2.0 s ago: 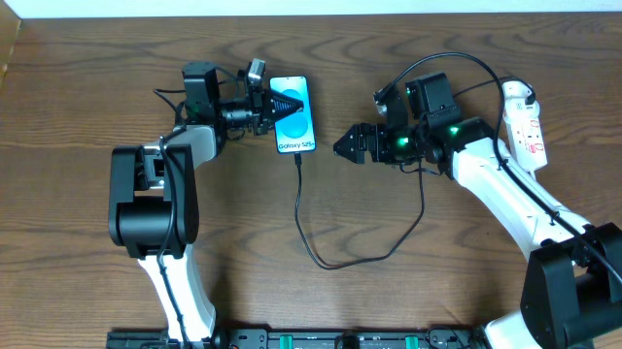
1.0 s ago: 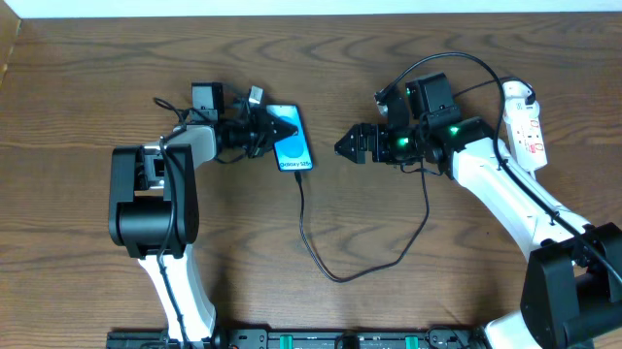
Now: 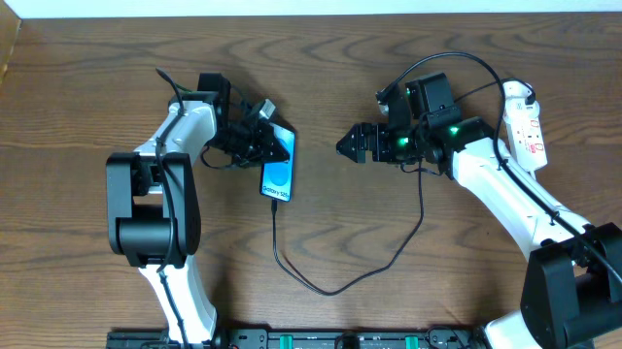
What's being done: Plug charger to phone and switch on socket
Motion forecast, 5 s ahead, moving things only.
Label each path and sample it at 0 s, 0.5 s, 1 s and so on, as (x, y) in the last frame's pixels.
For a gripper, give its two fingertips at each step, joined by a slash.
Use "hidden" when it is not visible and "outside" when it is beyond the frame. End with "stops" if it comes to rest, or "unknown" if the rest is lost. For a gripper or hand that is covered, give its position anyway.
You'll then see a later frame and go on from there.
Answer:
blue-screen Galaxy phone: (278, 162) (279, 156) (281, 152) (283, 154) (294, 160) (294, 162) (291, 162) (289, 163) stops
black charger cable: (417, 227) (418, 227) (420, 226) (421, 226) (427, 228) stops
robot's left gripper: (287, 159)/(288, 159) (288, 150)/(288, 150) (288, 149)/(289, 148) (287, 150)/(289, 148) (297, 157)/(300, 156) (294, 160)/(300, 157) (283, 163)/(294, 160) (278, 161)/(290, 158) (266, 161)/(284, 158) (255, 165)/(278, 161) (236, 101)/(265, 98)

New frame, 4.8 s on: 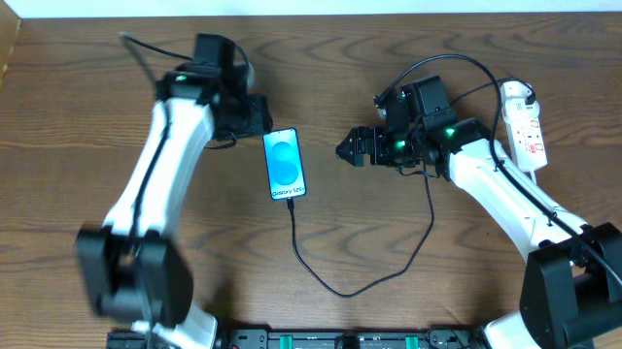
robot's left gripper: (247, 126)/(273, 122) (222, 97)/(255, 96) (207, 97)/(262, 96) stops
robot's right gripper: (339, 151)/(374, 155) (360, 155)/(362, 155) (458, 119)/(458, 119) (546, 118)/(546, 118) (545, 121)/(545, 121) (539, 122)/(539, 122) (542, 125)/(542, 125) (539, 123)/(539, 123) (535, 119)/(535, 119) stops

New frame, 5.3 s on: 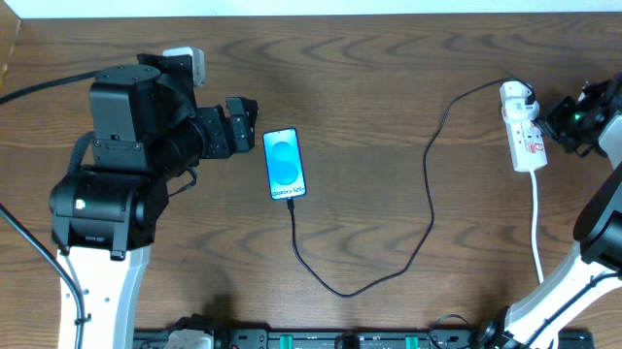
robot's right gripper: (533, 122)/(533, 122) (532, 122)/(532, 122) (530, 124)/(530, 124) (548, 126)/(548, 126) (549, 92)/(549, 92) (389, 136)/(434, 122) (392, 126)/(444, 111) (455, 84)/(515, 81) (472, 169)/(528, 163) (467, 194)/(521, 190) (464, 197)/(517, 193)

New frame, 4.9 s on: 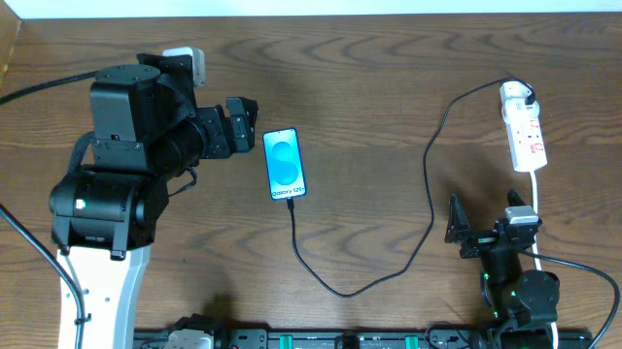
robot's left gripper: (206, 97)/(262, 96) (206, 97)/(262, 96) (206, 98)/(262, 96) (194, 106)/(252, 105) (181, 127)/(237, 128) (175, 160)/(230, 164) (176, 185)/(229, 189) (178, 189)/(231, 193) (182, 194)/(233, 199) stops

